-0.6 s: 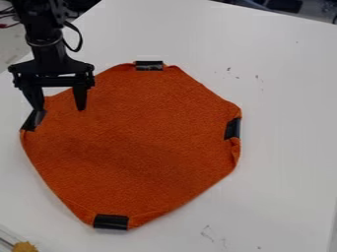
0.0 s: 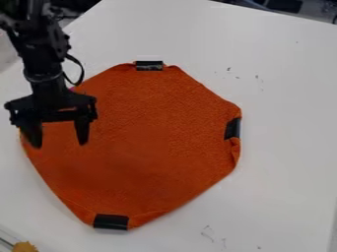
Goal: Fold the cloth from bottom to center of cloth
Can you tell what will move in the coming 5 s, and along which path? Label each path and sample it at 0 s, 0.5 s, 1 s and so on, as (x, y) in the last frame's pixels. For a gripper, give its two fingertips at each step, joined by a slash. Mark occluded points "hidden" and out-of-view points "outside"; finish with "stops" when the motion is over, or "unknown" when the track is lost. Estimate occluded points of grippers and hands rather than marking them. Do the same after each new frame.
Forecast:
orange cloth: (131, 140) (131, 140) (131, 140) (130, 140) (130, 141) (130, 140) (138, 129) stops
black robot gripper: (37, 147)/(83, 145) (51, 181)/(99, 176) (65, 214)/(116, 207) (75, 229)/(118, 223) (84, 232)/(110, 228) (92, 224)/(105, 222) (101, 173)/(112, 172) (116, 148)/(126, 148) (125, 142)/(134, 142) (120, 132)/(141, 129) (114, 121)/(149, 115)

